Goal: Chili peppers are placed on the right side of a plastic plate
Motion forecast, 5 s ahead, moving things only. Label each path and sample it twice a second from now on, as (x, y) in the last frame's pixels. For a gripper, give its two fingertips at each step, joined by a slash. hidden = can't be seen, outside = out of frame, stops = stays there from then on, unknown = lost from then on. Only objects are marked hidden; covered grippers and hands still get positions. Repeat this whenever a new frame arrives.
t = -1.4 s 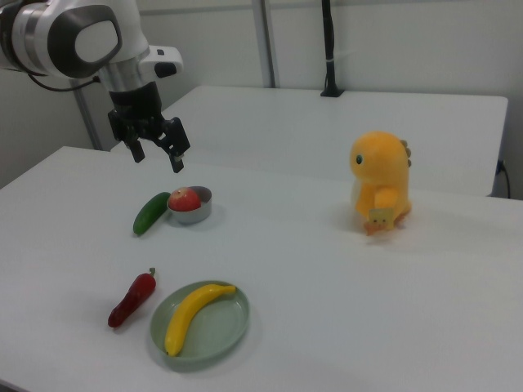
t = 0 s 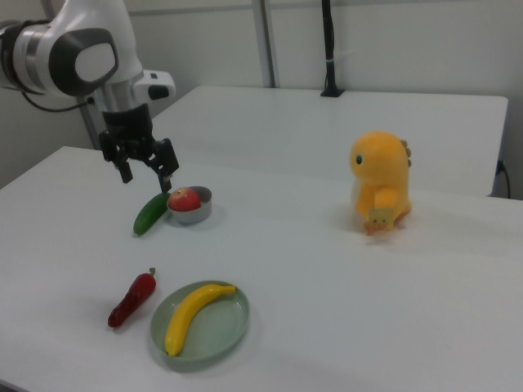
red chili pepper: (133, 299) (133, 299) (133, 299) (132, 299) (129, 299) (127, 299) (126, 290) (127, 277) (132, 234) (160, 233) (200, 258)
gripper: (167, 191)/(132, 183) (151, 218)/(116, 211) (138, 254)/(102, 247) (135, 284)/(100, 278) (142, 299)/(108, 292) (142, 299)/(113, 293) (135, 301)/(121, 299) (137, 286)/(123, 284) (137, 231)/(123, 228) (167, 215)/(152, 211) (213, 233)/(196, 230)

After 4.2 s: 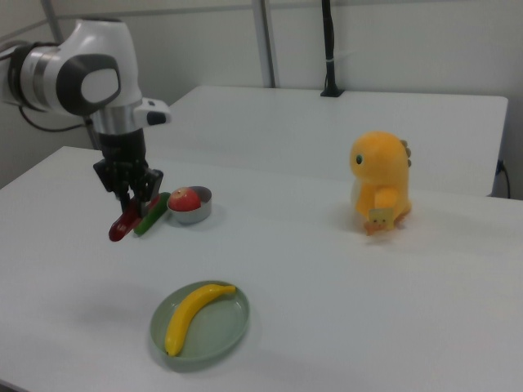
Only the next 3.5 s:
red chili pepper: (134, 216) (174, 242) (215, 267) (255, 292) (261, 311) (267, 330) (269, 336) (269, 336)
gripper: (144, 216)/(130, 213) (181, 219)/(166, 215) (233, 246)/(216, 242) (265, 294)/(249, 291) (276, 341)/(260, 337) (281, 346)/(258, 341) (300, 320)/(259, 308) (265, 223)/(228, 211)

